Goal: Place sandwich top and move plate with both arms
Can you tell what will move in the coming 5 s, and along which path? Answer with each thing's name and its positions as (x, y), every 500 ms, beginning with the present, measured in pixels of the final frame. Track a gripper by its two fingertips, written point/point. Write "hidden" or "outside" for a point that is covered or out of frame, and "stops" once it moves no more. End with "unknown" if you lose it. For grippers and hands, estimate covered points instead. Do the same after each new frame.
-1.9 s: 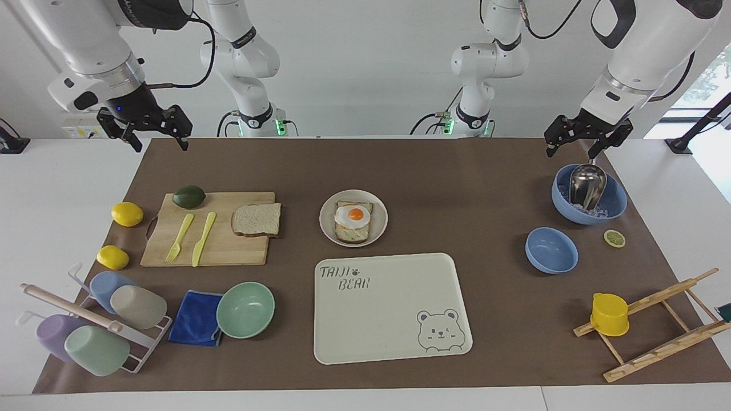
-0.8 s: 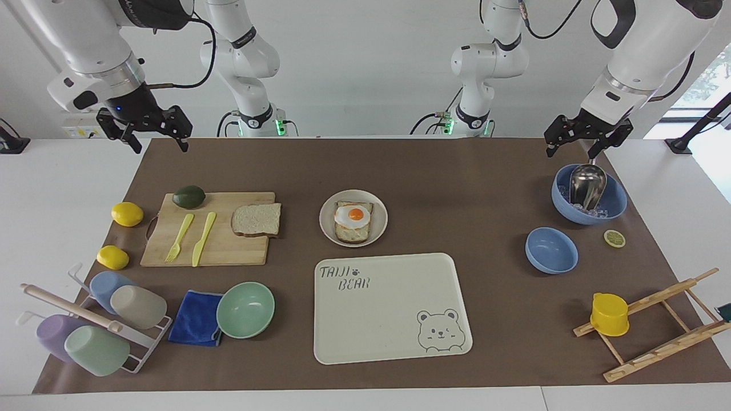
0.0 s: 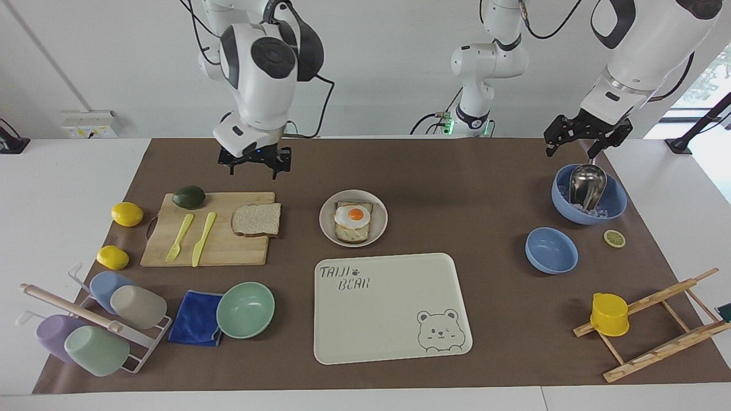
plain bread slice: (256, 219) (256, 219) (256, 219) (256, 219) (256, 219) (252, 220) (249, 218) (261, 211) (295, 202) (328, 199) (346, 204)
robot's left gripper: (552, 153)/(591, 154) (552, 153)/(591, 154) (551, 152)/(589, 153) (555, 153)/(593, 153) (556, 155)/(592, 152) (546, 153)/(583, 151) (538, 152)/(576, 151) (532, 148)/(569, 147) stops
robot's right gripper: (255, 180)/(290, 185) (264, 194)/(295, 202) (259, 207)/(288, 214) (258, 209)/(284, 216) (260, 210)/(282, 216) (260, 212)/(280, 217) (266, 209)/(270, 210) (283, 185)/(285, 186) (326, 182)/(329, 183) (356, 180)/(359, 180) (356, 188)/(359, 188)

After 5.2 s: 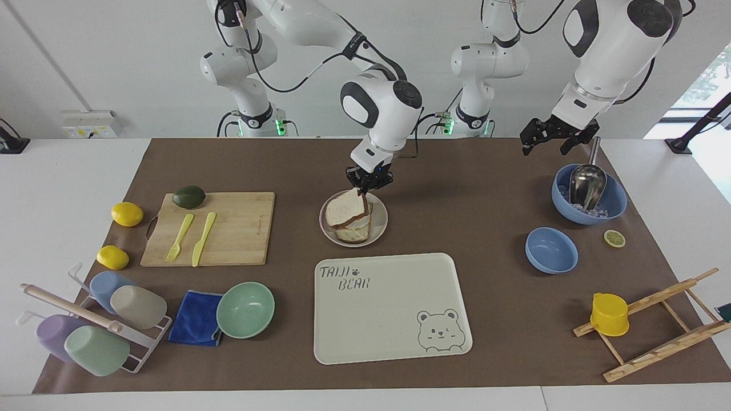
plain bread slice: (347, 208) (348, 210) (349, 213) (349, 213) (349, 213) (349, 213) (349, 213) (349, 213) (349, 213) (349, 215) (360, 222)
robot's left gripper: (528, 152)/(564, 151) (518, 159)/(551, 159) (513, 161)/(545, 162) (504, 166)/(534, 169) (452, 179)/(479, 184) (398, 209)/(425, 212) (383, 218)/(407, 219) (378, 215)/(396, 216) (381, 215)/(390, 216) (382, 214)/(383, 214) (393, 216)/(394, 216)
robot's right gripper: (359, 193)/(362, 194) (368, 199)/(371, 199) (363, 200)/(381, 201) (330, 196)/(363, 199) (227, 151)/(265, 156) (176, 145)/(215, 150) (153, 150)/(191, 155) (142, 147)/(181, 149) (130, 144)/(169, 147) stops

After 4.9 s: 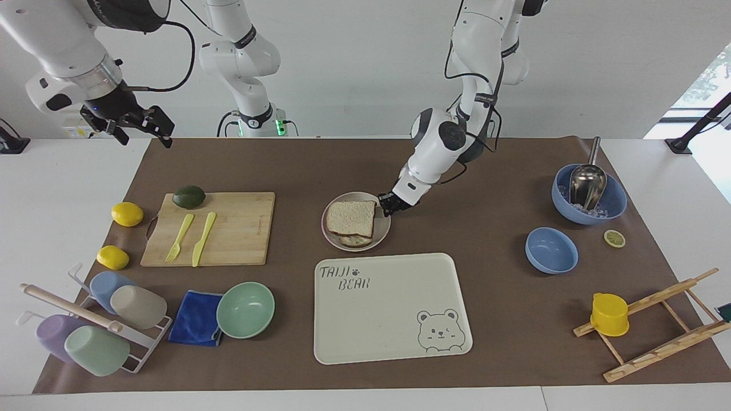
plain bread slice: (351, 218) (385, 233) (403, 276) (408, 302) (401, 306) stops
round beige plate: (355, 221) (388, 236) (406, 276) (411, 301) (404, 305) stops
bread slice with fried egg: (355, 226) (388, 241) (406, 283) (411, 307) (404, 312) stops
robot's left gripper: (386, 215)/(387, 215) (421, 224)/(422, 224) (444, 259)/(445, 259) (439, 287)/(440, 287) (430, 287)/(432, 286) (439, 286)/(459, 276) (497, 259)/(523, 246) (533, 208)/(566, 200) (546, 149)/(581, 146) (538, 155)/(573, 154) (542, 158)/(578, 157)

